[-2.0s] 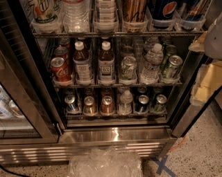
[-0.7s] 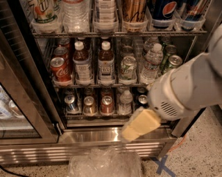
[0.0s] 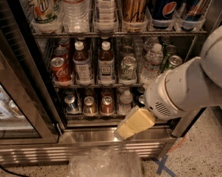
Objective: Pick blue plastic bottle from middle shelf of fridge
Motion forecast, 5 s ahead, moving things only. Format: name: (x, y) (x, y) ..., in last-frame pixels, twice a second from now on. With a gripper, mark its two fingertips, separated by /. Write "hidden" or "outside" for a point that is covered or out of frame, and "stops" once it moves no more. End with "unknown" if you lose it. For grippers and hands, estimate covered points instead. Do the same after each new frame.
robot gripper with yellow fingers: (116, 136)/(144, 86) (95, 134)/(122, 86) (74, 133)/(102, 85) (51, 132)/(83, 85) (28, 132)/(65, 85) (15, 133)/(59, 86) (15, 131)/(60, 86) (17, 150)/(58, 113) (0, 176)/(31, 152) (0, 176)/(32, 159) (0, 176)/(38, 154)

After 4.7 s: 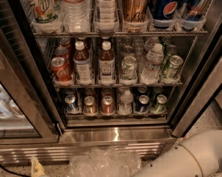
robot gripper with yellow fingers: (0, 176)/(34, 157) (0, 176)/(40, 152) (5, 172)/(56, 143) (13, 158)/(71, 129) (22, 129)/(77, 110) (24, 127)/(78, 110) (26, 123)/(81, 114) (30, 120)/(86, 118) (49, 111)/(101, 115) (66, 102)/(115, 111) (68, 99)/(117, 108)

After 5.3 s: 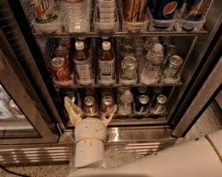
robot gripper with yellow fingers: (66, 97)/(116, 106) (57, 95)/(110, 92) (53, 94)/(105, 86) (51, 92)/(100, 82) (51, 87)/(95, 78) (54, 82)/(93, 75) (61, 78)/(96, 71) (64, 75)/(96, 70) (67, 74)/(96, 69) (69, 71)/(97, 66) (70, 68)/(96, 65)

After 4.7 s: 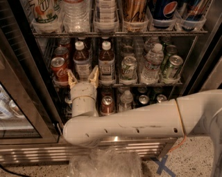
tea bottle with blue label and white cap: (83, 64) (82, 63) (82, 63) (81, 63) (79, 63) (79, 63) (79, 64) (79, 64) (79, 62) (77, 63) (76, 65)
robot gripper with yellow fingers: (69, 70)/(97, 66) (71, 67)/(95, 64) (73, 65)/(93, 62) (72, 66)/(92, 62) (71, 66)/(91, 61) (71, 66)/(90, 61) (71, 67)/(90, 61) (70, 67)/(90, 61) (70, 65)/(90, 59) (68, 66)/(89, 59) (67, 66)/(89, 60)

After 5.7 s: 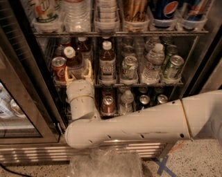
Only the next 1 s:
tea bottle with blue label and white cap: (75, 66) (72, 72) (68, 78)
tea bottle with blue label and white cap: (85, 56) (84, 60) (84, 64)
robot gripper with yellow fingers: (67, 67)/(89, 60) (62, 73)/(84, 66) (57, 79)/(80, 72)

